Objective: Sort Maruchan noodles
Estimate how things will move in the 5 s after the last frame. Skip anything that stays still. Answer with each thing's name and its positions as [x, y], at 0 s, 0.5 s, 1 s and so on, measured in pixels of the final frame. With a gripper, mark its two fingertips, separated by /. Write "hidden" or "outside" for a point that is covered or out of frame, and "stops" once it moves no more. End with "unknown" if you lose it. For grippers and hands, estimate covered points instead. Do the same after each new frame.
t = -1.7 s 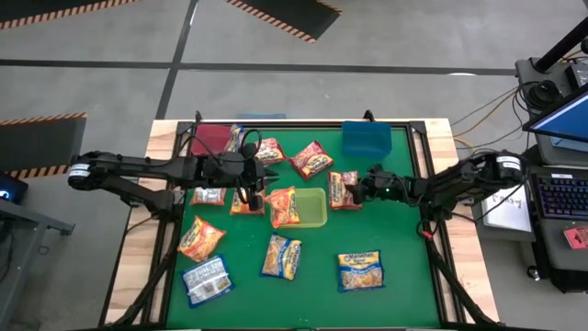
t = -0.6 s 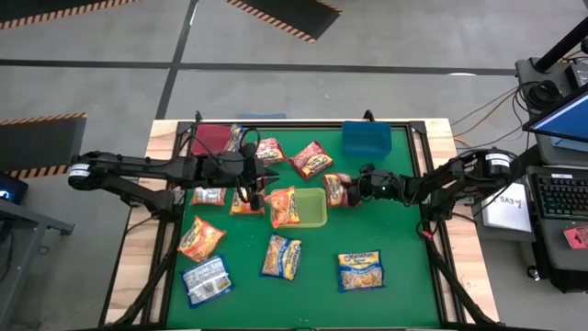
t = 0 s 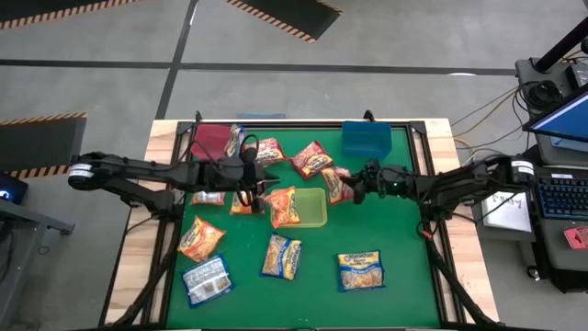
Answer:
red noodle packet: [340, 185] [342, 181] [350, 163] [369, 143] [383, 134] [382, 135] [379, 137] [378, 139] [378, 139] hidden [379, 138]
robot's left gripper: [280, 179]/[280, 181] [280, 179]/[280, 182] [273, 173]/[274, 176] [258, 177]/[258, 180] [255, 178]/[255, 181] [255, 178]/[255, 181] [255, 178]/[255, 180] [255, 178]/[255, 180] [255, 178]/[255, 180] [258, 180]/[258, 182] [253, 195]/[253, 197]
robot's right gripper: [339, 177]/[339, 177] [342, 173]/[342, 172] [338, 160]/[338, 160] [379, 126]/[379, 126] [386, 124]/[386, 124] [382, 124]/[382, 124] [379, 129]/[380, 129] [377, 134]/[382, 130] [379, 131]/[386, 126] [336, 162]/[340, 156] [338, 176]/[341, 170]

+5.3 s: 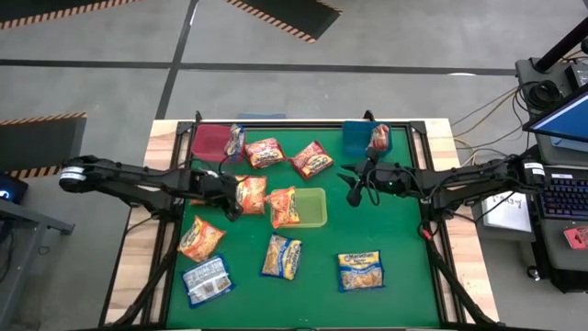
orange noodle packet: [248, 196] [248, 196] [249, 197] [250, 197] [251, 188] [267, 174] [282, 174] [286, 176] [286, 177] [290, 177] [294, 177]
robot's left gripper: [236, 202]/[237, 204] [234, 201]/[238, 208] [234, 202]/[239, 213] [241, 210]/[241, 211] [243, 193]/[244, 193] [259, 179]/[259, 180] [276, 181]/[276, 181] [284, 187]/[284, 187] [287, 186]/[287, 186] [284, 183]/[285, 189] [263, 177]/[266, 188]
robot's right gripper: [336, 173]/[339, 167] [336, 173]/[339, 167] [336, 174]/[339, 167] [335, 178]/[337, 173] [332, 175]/[333, 172] [327, 173]/[329, 168] [306, 182]/[309, 176] [293, 182]/[295, 177] [292, 183]/[294, 178] [294, 179]/[294, 178] [299, 178]/[300, 177]

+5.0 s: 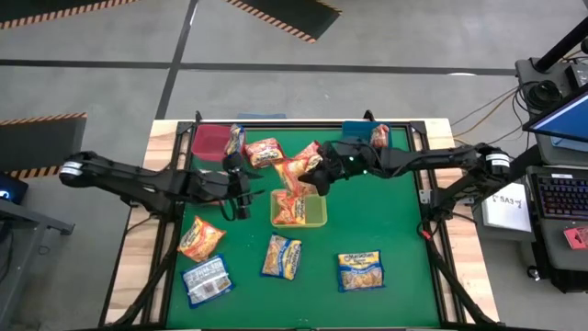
orange noodle packet: [294, 177] [307, 191] [314, 202] [318, 206] [320, 206] [318, 204] [316, 202] stops
robot's left gripper: [263, 177]/[266, 188] [253, 166]/[257, 175] [252, 170]/[255, 179] [250, 170]/[254, 179] [250, 170]/[254, 179] [251, 170]/[254, 179] [251, 170]/[254, 179] [250, 170]/[254, 179] [255, 177]/[257, 186] [262, 199]/[264, 207] [269, 239]/[272, 246]
robot's right gripper: [299, 178]/[300, 177] [316, 186]/[318, 185] [314, 194]/[316, 194] [316, 197]/[318, 196] [317, 196]/[320, 195] [316, 194]/[318, 193] [314, 196]/[320, 194] [319, 189]/[324, 186] [308, 212]/[308, 212] [318, 225]/[318, 225] [334, 222]/[334, 222]

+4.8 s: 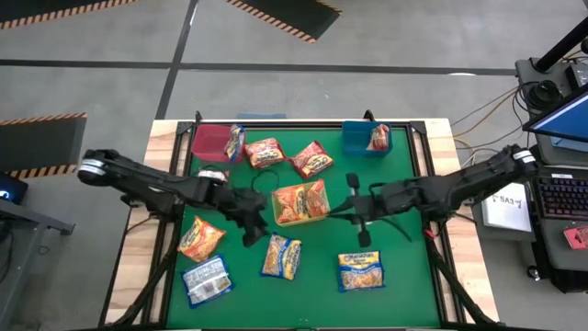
blue and yellow noodle packet: [281, 257] [281, 257] [281, 257] [281, 257] [281, 257] [281, 257] [284, 258] [287, 260] [287, 263] [279, 236] [257, 173]
robot's left gripper: [268, 229]/[269, 236] [277, 245]/[281, 252] [273, 265]/[282, 273] [273, 263]/[281, 273] [268, 251]/[278, 260] [267, 249]/[278, 256] [276, 254]/[286, 260] [278, 257]/[283, 261] [280, 259]/[280, 260] [275, 243]/[275, 243] [254, 167]/[254, 167]
robot's right gripper: [326, 216]/[326, 216] [340, 225]/[340, 225] [354, 220]/[354, 219] stops

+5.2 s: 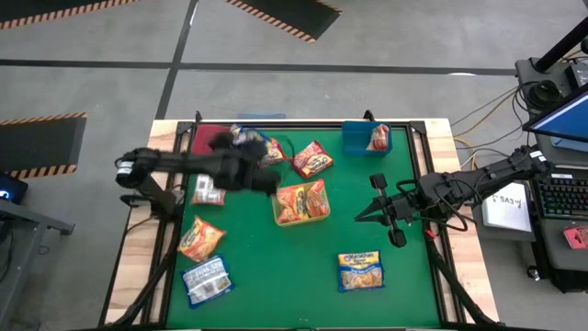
blue and yellow noodle packet: [248, 143] [209, 129] [208, 134] [208, 140] [208, 144] stops
red and white noodle packet: [210, 187] [210, 187] [210, 187] [210, 187] [210, 187] [210, 187] [210, 187] [210, 187] [210, 187] [214, 195] [227, 205]
robot's left gripper: [246, 144]/[246, 144] [206, 115]/[206, 115] [199, 123]/[200, 124] [199, 132]/[200, 133] [204, 132]/[207, 134] [205, 140]/[212, 145] [220, 164]/[227, 169] [211, 184]/[222, 190] [214, 193]/[225, 198] [220, 197]/[226, 199] [240, 206]/[240, 206]

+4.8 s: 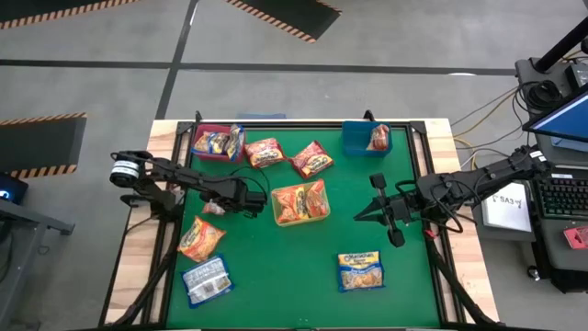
red and white noodle packet: [216, 200] [245, 214] [274, 228] [296, 237] [296, 224] [300, 225] [300, 224] [300, 224] [305, 223] [300, 207] [297, 204]
robot's left gripper: [232, 203]/[232, 203] [250, 210]/[251, 210] [272, 228]/[272, 228] [285, 235]/[285, 235] [286, 223]/[286, 223] [290, 222]/[290, 222] [292, 221]/[292, 221] [288, 210]/[290, 219] [276, 203]/[277, 214] [280, 188]/[282, 197] [280, 178]/[280, 186]
robot's right gripper: [354, 219]/[354, 219] [354, 219]/[354, 219] [339, 221]/[339, 221] [326, 224]/[324, 215] [311, 236]/[306, 214] [302, 237]/[298, 215] [301, 233]/[298, 217] [305, 227]/[304, 222] [312, 225]/[311, 221] [306, 212]/[306, 208] [299, 206]/[299, 203]

